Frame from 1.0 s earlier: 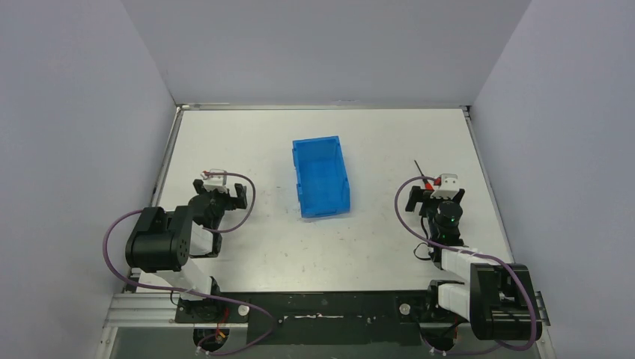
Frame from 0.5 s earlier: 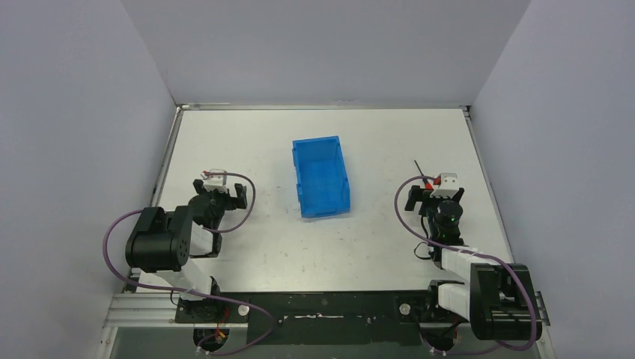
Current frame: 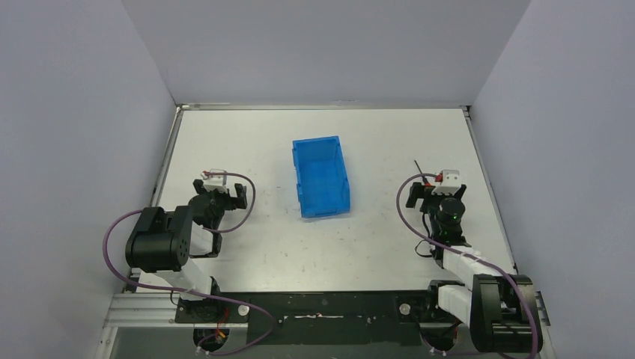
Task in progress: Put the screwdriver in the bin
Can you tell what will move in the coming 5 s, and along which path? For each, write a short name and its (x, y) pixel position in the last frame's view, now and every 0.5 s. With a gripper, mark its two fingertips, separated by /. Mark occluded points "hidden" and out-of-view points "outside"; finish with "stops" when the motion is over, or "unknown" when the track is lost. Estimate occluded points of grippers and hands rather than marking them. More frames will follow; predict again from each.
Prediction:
red-handled screwdriver: (426, 181) (426, 181) (426, 181) (426, 181) (426, 181) (426, 181) (425, 181) (426, 175) (433, 153) (422, 144) (374, 142)
right gripper: (410, 206)/(456, 206) (416, 184)/(463, 184) (419, 164)/(468, 164) (422, 148)/(471, 149) (424, 153)/(471, 153) (418, 173)/(461, 173) (419, 185)/(450, 185) (425, 182)/(433, 181) (431, 160)/(440, 159) (418, 151)/(429, 151) (369, 150)/(381, 150)

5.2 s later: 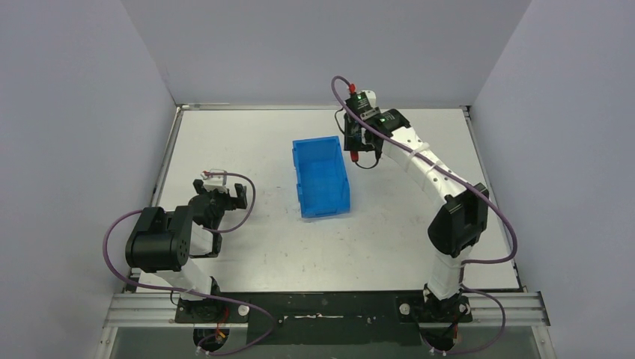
red-handled screwdriver: (352, 142) (328, 147) (325, 170) (325, 182) (322, 185) stops
right gripper: (347, 150)/(359, 150) (323, 155)/(334, 155) (320, 178)/(332, 178) (319, 189)/(332, 189) (313, 191)/(332, 191) (307, 191)/(337, 190) (301, 182)/(337, 181) (292, 164)/(336, 159) (296, 163)/(339, 154) (333, 158)/(376, 150) (376, 151)/(421, 147)

